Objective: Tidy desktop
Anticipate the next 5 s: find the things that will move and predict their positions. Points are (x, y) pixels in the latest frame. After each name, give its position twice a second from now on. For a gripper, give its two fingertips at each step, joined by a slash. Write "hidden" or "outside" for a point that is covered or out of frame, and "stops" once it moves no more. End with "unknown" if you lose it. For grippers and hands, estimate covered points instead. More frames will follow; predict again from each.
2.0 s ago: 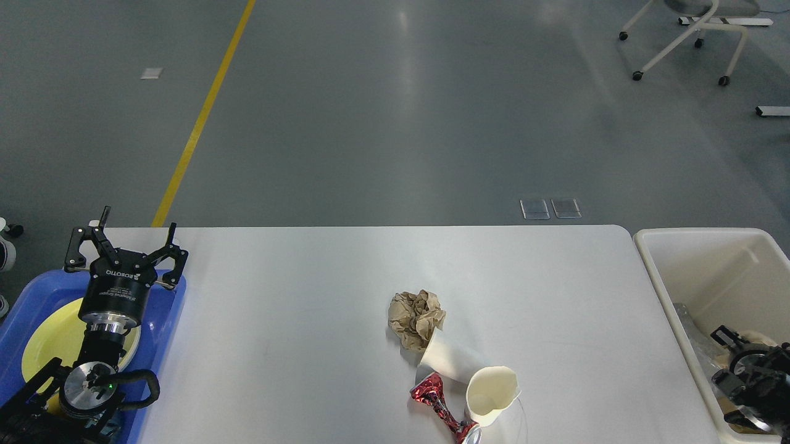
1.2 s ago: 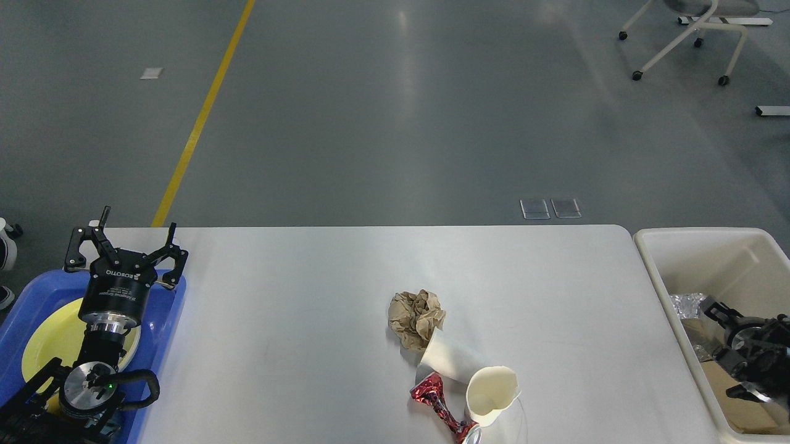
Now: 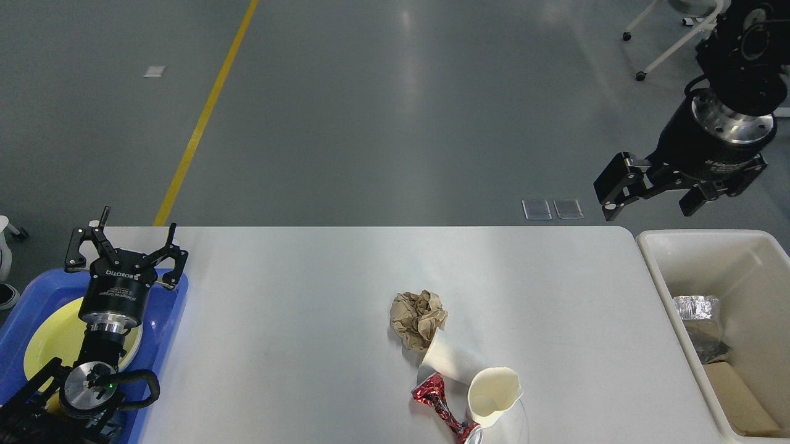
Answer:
white paper cup: (492, 396) (492, 396) (492, 396) (492, 396) (492, 396) (493, 396) (496, 401) (509, 382) (535, 341) (555, 310) (647, 268)
white paper cup: (452, 359) (452, 359) (452, 359) (452, 359) (452, 359) (452, 359) (453, 360) (456, 358) (462, 355) stops
robot's right gripper: (606, 217)/(676, 211) (584, 246)/(656, 242) (545, 297)/(610, 297) (508, 362)/(563, 365) (500, 385)/(552, 391) (499, 403)/(513, 405) (505, 408)/(505, 408) (514, 390)/(514, 390) (564, 317)/(564, 317) (573, 307)/(573, 307) (670, 276)/(670, 276)

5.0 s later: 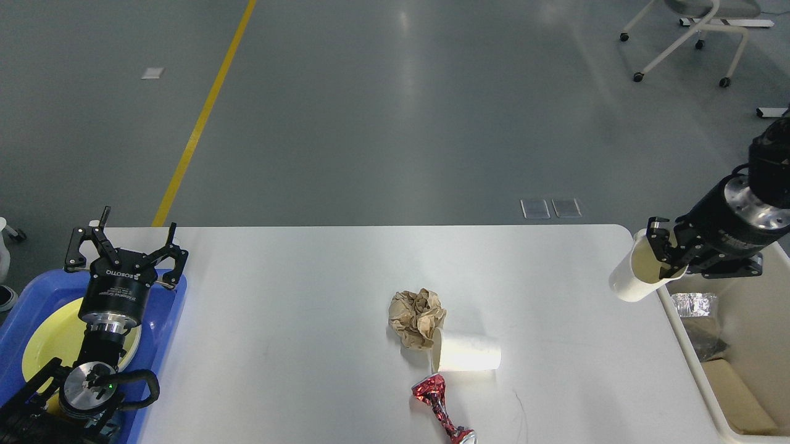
white paper cup: (642, 268) (719, 277) (723, 316) (726, 353) hidden hidden hidden hidden hidden hidden hidden
robot's right gripper: (660, 276)/(660, 276) (737, 289)/(737, 289) (754, 334)/(754, 334) (758, 359)/(758, 359) (742, 344)/outside (727, 310)/(779, 343) (649, 225)/(708, 234) (558, 235)/(633, 229) (537, 271)/(615, 265) (515, 266)/(589, 268) (501, 271)/(547, 320)

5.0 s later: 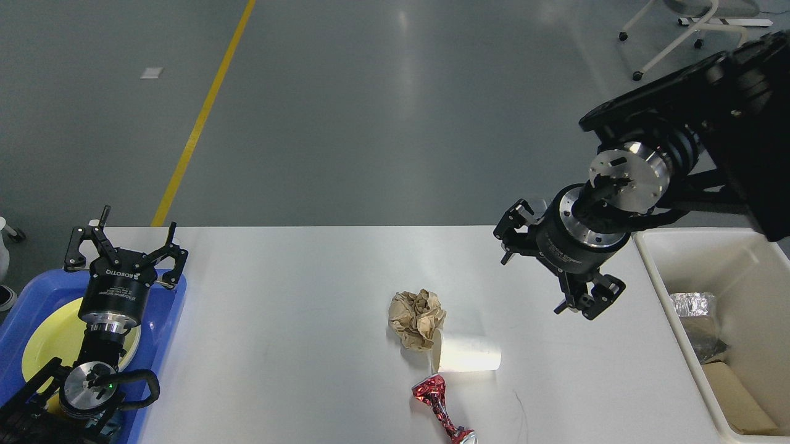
white paper cup: (467, 353) (467, 353) (467, 353) (467, 353) (467, 353) (454, 352) (463, 345) (537, 307) (579, 303) (596, 294) (722, 277)
robot's right gripper: (502, 270)/(548, 318) (464, 320)/(483, 373) (463, 328)/(471, 377) (463, 329)/(470, 378) (460, 340)/(463, 364) (451, 358)/(451, 358) (461, 351)/(461, 351) (532, 299)/(532, 299) (570, 291)/(570, 291) (580, 279)/(580, 279) (740, 251)/(740, 251)

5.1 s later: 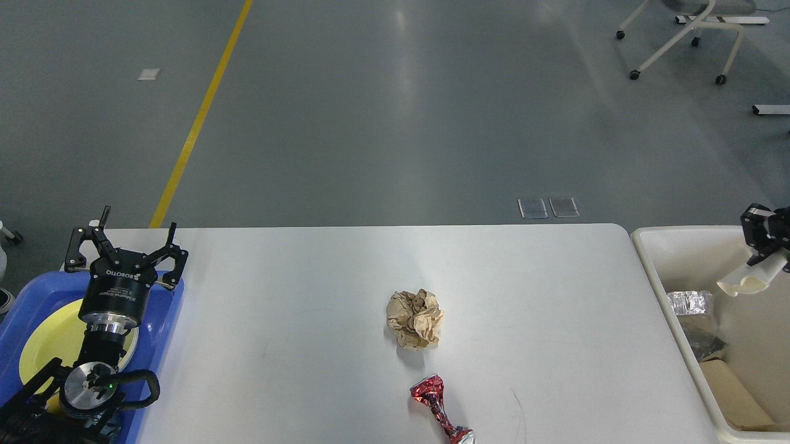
white paper cup: (752, 273) (761, 325) (764, 343) (768, 345) hidden hidden hidden hidden hidden hidden hidden
robot's right gripper: (752, 260)/(752, 260) (767, 314)/(767, 314) (766, 360)/(766, 360) (744, 339)/outside (742, 340)/outside (727, 273)/(787, 294) (634, 186)/(698, 186) (560, 209)/(633, 205) (574, 266)/(651, 262) (495, 261)/(561, 262) (423, 288)/(472, 300)

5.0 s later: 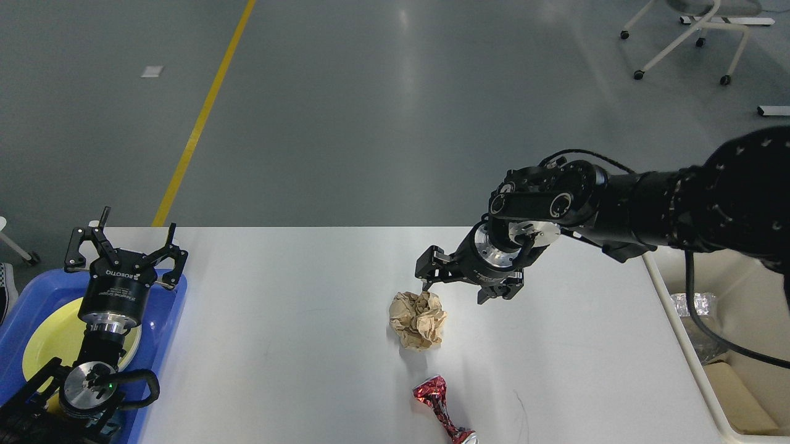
crumpled brown paper ball: (417, 319) (417, 319) (417, 320) (419, 326) (417, 324) (457, 295) (542, 307) (582, 303) (710, 272) (765, 323) (745, 344)
robot's right gripper: (427, 285)/(477, 297) (413, 301)/(456, 318) (412, 304)/(448, 320) (434, 327)/(434, 327) (432, 324)/(432, 324) (473, 288)/(473, 288) (560, 291)/(560, 291) (594, 300)/(594, 300) (735, 266)/(735, 266) outside (771, 359)/(771, 359)

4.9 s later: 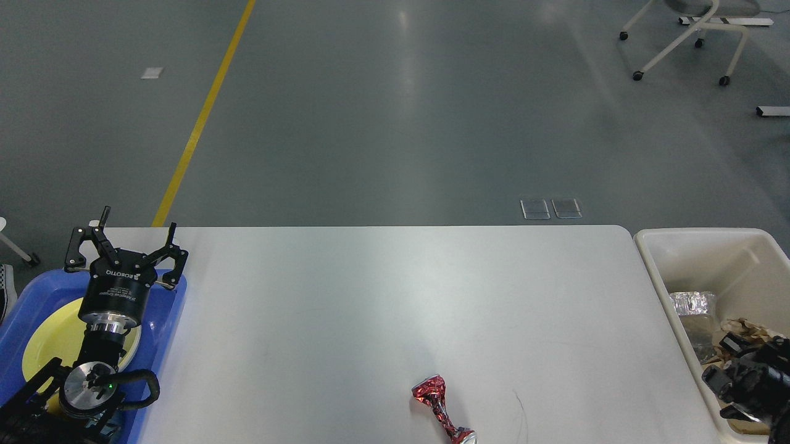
crumpled brown paper ball: (744, 345) (747, 340) (729, 355) (715, 366) (713, 368) (713, 368) (713, 368) (713, 368) (713, 368) hidden hidden
robot's right gripper: (772, 357)/(772, 357) (754, 333)/outside (757, 333)/outside (732, 263)/outside (632, 188)/(695, 189) (587, 252)/(662, 247) (575, 266)/(649, 260) (466, 340)/(521, 315) (434, 404)/(481, 383) (419, 423)/(465, 410) (443, 418)/(443, 418)

